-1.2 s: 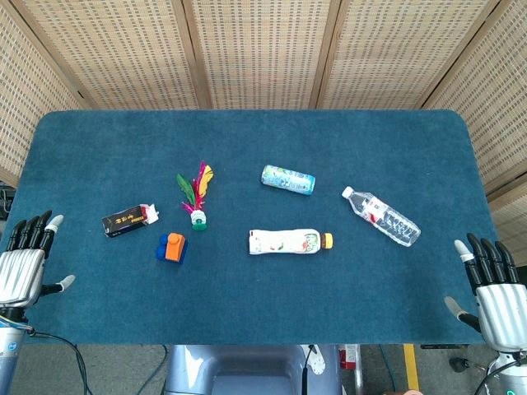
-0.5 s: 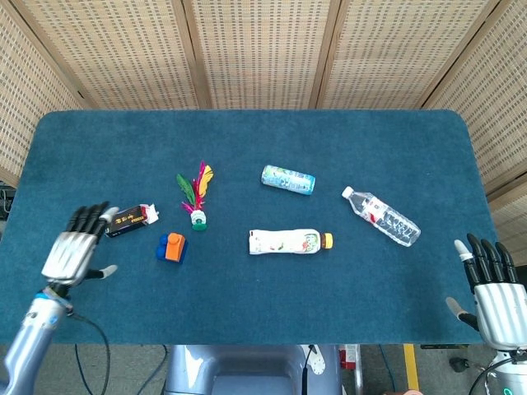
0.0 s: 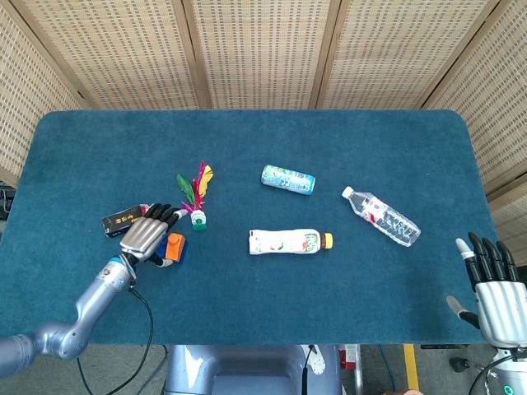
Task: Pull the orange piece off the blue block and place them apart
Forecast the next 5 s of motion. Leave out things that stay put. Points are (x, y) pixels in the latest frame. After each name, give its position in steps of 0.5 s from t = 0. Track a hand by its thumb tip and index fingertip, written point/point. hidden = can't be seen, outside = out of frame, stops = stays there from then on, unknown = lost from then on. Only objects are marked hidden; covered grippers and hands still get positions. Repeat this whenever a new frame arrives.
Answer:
orange toy brick: (175, 247) (176, 245) (175, 244) (171, 231) (195, 222) (226, 215) (260, 212) (285, 216) (284, 217) (281, 217) (278, 216)
blue toy block: (171, 249) (173, 249) (176, 248) (182, 235) (211, 225) (245, 217) (280, 215) (305, 220) (303, 221) (300, 220) (299, 219)
left robot hand: (171, 263)/(186, 211) (176, 261)/(188, 223) (178, 260)/(183, 230) (178, 247)/(177, 221) (201, 237)/(197, 212) (231, 229)/(226, 204) (264, 226)/(261, 200) (289, 230)/(286, 203) (287, 230)/(284, 204) (284, 230)/(281, 205) (282, 228)/(278, 205)
right robot hand: (448, 297)/(458, 239) (449, 296)/(461, 238) (448, 295)/(460, 237) (445, 295)/(457, 238) (437, 281)/(450, 220) (422, 263)/(434, 197) (385, 249)/(386, 183) (339, 250)/(323, 192) (319, 247)/(301, 196) (313, 241)/(296, 201) (314, 236)/(301, 206)

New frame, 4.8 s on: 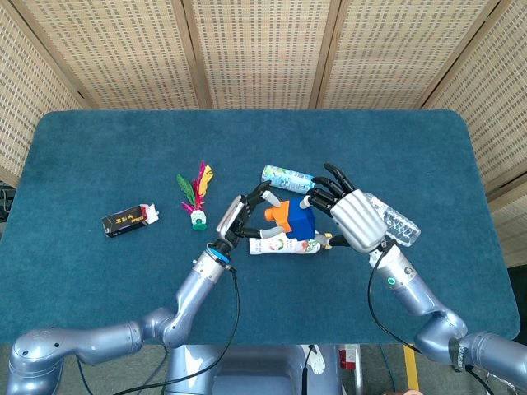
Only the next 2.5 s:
orange toy brick: (279, 216) (278, 216) (255, 204) (199, 197) (189, 192) (183, 192)
blue toy block: (299, 219) (298, 218) (320, 212) (343, 229) (350, 251) (357, 256)
left robot hand: (282, 229)/(279, 205) (281, 228)/(278, 205) (257, 216)/(253, 194) (203, 211)/(199, 187) (175, 221)/(173, 173) (132, 229)/(123, 170)
right robot hand: (315, 237)/(301, 206) (314, 235)/(301, 206) (333, 231)/(324, 200) (357, 244)/(346, 216) (357, 253)/(336, 211) (381, 266)/(364, 213)

